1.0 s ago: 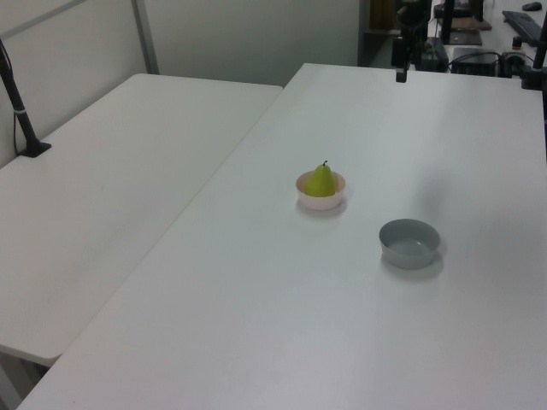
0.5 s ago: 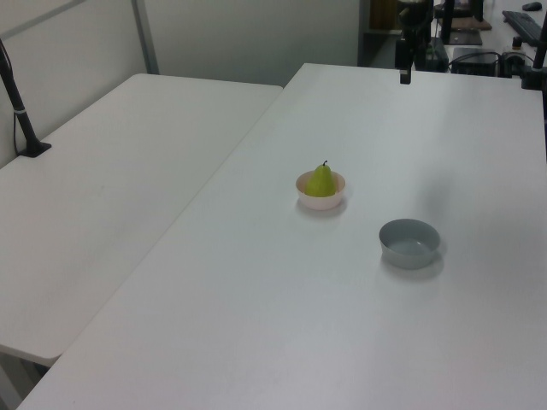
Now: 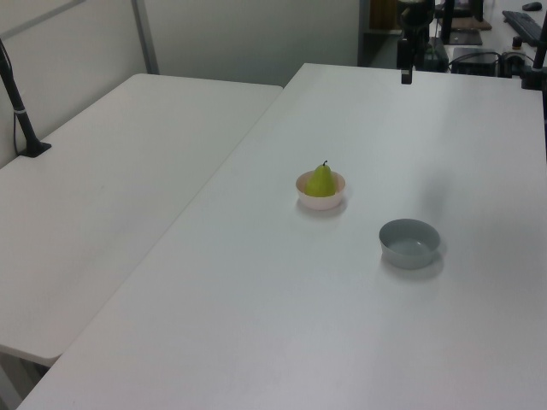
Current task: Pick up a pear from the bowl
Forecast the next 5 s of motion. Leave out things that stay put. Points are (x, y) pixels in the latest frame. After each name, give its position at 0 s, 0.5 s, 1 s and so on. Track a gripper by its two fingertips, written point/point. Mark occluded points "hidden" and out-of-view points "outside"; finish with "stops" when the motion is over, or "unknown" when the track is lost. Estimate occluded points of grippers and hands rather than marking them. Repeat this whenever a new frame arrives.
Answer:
green pear: (320, 184) (320, 184) (320, 184) (320, 184) (320, 185) (320, 185) (319, 184) (317, 179) (317, 137) (366, 109) (387, 135)
gripper: (419, 67)/(407, 84) (418, 68)/(407, 85) (372, 96)/(360, 116) (341, 131)/(327, 152) (335, 162)/(323, 184) (326, 176)/(316, 196) (325, 177)/(316, 194) (323, 174)/(314, 190) (323, 126)/(313, 140) (376, 96)/(369, 109) (393, 126)/(388, 140)

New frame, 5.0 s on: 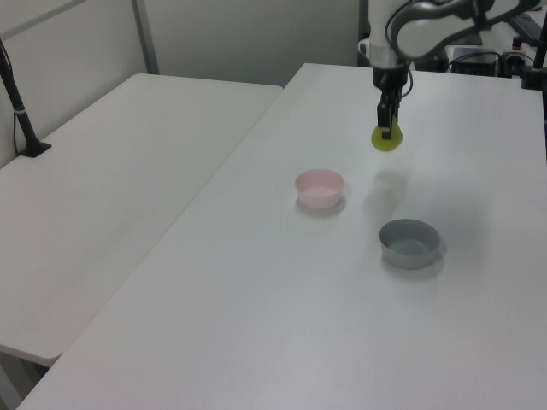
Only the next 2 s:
green pear: (387, 134) (385, 156) stops
gripper: (393, 124)/(387, 137) (390, 147)/(385, 161) (387, 131)/(380, 151) (407, 82)/(398, 100) (418, 71)/(407, 88)

